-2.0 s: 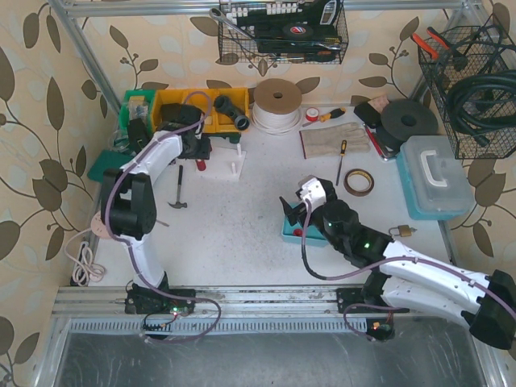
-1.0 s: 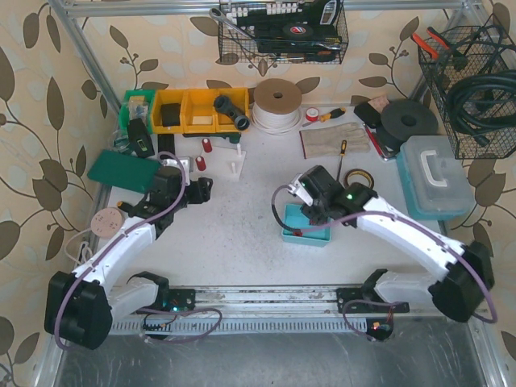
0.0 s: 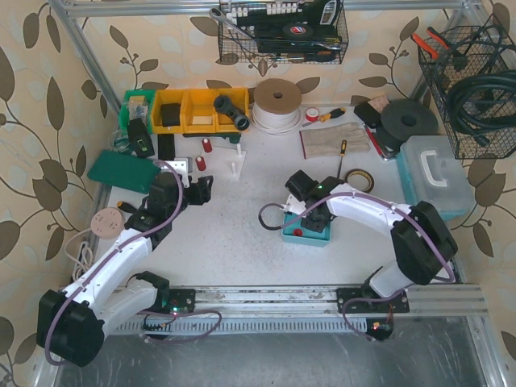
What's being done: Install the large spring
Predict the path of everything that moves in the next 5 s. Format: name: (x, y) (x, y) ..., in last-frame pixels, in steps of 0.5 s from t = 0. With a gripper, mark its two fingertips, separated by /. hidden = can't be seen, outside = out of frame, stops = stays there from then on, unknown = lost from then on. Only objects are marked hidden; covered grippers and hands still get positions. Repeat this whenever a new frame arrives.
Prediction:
robot's left gripper: (191, 178)/(212, 178) (191, 178)/(212, 178) (191, 178)/(212, 178) (189, 180)/(212, 179) (215, 182)/(229, 184) (251, 195)/(260, 201) (257, 202)/(266, 208) (262, 204)/(270, 208) (263, 204)/(269, 207) (256, 202)/(262, 204) (236, 171)/(244, 173)
robot's right gripper: (313, 223)/(316, 216) (313, 228)/(317, 218) (310, 226)/(313, 219) (310, 219)/(313, 211) (290, 209)/(293, 200) (267, 214)/(270, 205) (262, 213)/(266, 204) (263, 213)/(266, 204) (263, 212)/(267, 203) (263, 219)/(277, 189) (282, 188)/(309, 166)

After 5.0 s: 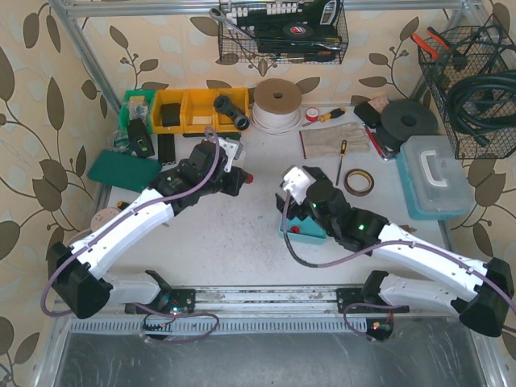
large red spring: (245, 177) hidden hidden hidden hidden (239, 149) hidden (239, 149) stops
robot's left gripper: (238, 173)/(246, 176) (227, 156)/(235, 158) (231, 143)/(238, 145) (233, 139)/(241, 141) (234, 141)/(242, 143) (233, 141)/(243, 144) (226, 143)/(245, 147) (216, 170)/(236, 172) (227, 207)/(243, 212) (231, 208)/(246, 215) (221, 200)/(238, 207)
robot's right gripper: (278, 194)/(304, 169) (301, 185)/(332, 173) (302, 180)/(334, 170) (302, 180)/(335, 170) (303, 180)/(335, 171) (302, 180)/(335, 171) (304, 180)/(336, 171) (302, 195)/(326, 186) (299, 220)/(314, 210) (292, 218)/(308, 209) (291, 218)/(308, 217)

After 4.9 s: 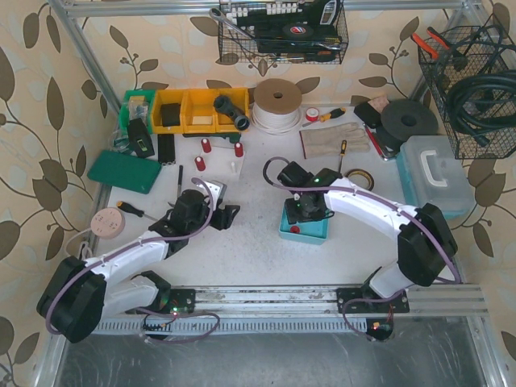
large red spring: (295, 230) (295, 230) (295, 230) hidden (304, 227) (305, 214) (301, 205) (284, 190) (274, 172) (253, 174) (242, 170)
robot's left gripper: (222, 200)/(239, 208) (219, 200)/(236, 207) (218, 199)/(235, 206) (216, 199)/(234, 206) (214, 199)/(234, 207) (221, 197)/(237, 205) (252, 196)/(261, 213) (251, 165)/(262, 172) (251, 164)/(259, 162) (251, 161)/(255, 154) (227, 158)/(230, 148)
robot's right gripper: (290, 218)/(307, 216) (287, 221)/(304, 221) (290, 229)/(306, 231) (295, 232)/(304, 233) (301, 223)/(309, 224) (308, 210)/(317, 209) (302, 206)/(310, 204) (282, 189)/(289, 185) (274, 177)/(279, 168) (252, 179)/(257, 170) (240, 176)/(244, 167)

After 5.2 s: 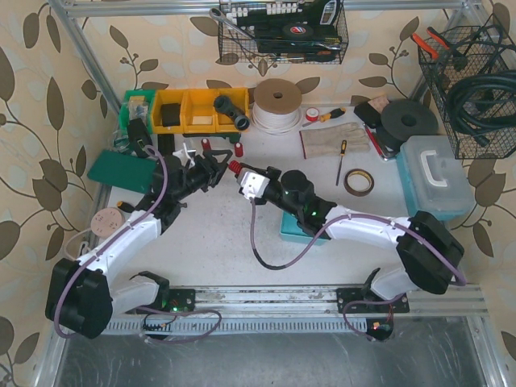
large red spring: (237, 168) (230, 168) (228, 167) (226, 166) hidden hidden hidden hidden hidden hidden hidden
robot's left gripper: (226, 164)/(231, 152) (227, 166)/(230, 156) (227, 164)/(228, 158) (219, 153)/(224, 150) (240, 158)/(248, 161) (234, 152)/(242, 155) (225, 147)/(234, 149) (229, 149)/(237, 151) (230, 151)/(238, 153) (227, 152)/(239, 155) (206, 137)/(228, 140)
robot's right gripper: (237, 175)/(241, 166) (229, 176)/(233, 167) (227, 177)/(232, 165) (254, 193)/(272, 165) (295, 171)/(326, 159) (297, 171)/(329, 160) (298, 171)/(330, 160) (299, 171)/(331, 160) (301, 170)/(333, 160) (302, 169)/(334, 160) (307, 169)/(339, 161)

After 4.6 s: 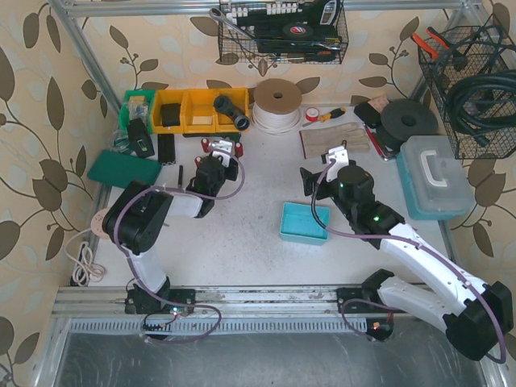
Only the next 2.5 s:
robot's left gripper: (225, 150)/(238, 153) (198, 137)/(221, 140) (163, 166)/(186, 169) (150, 179)/(173, 180) (155, 187)/(178, 188) (153, 182)/(176, 181)
robot's right gripper: (302, 169)/(334, 160) (310, 167)/(343, 159) (342, 164)/(375, 160) (351, 169)/(382, 168) (347, 175)/(377, 173) (347, 174)/(377, 173)

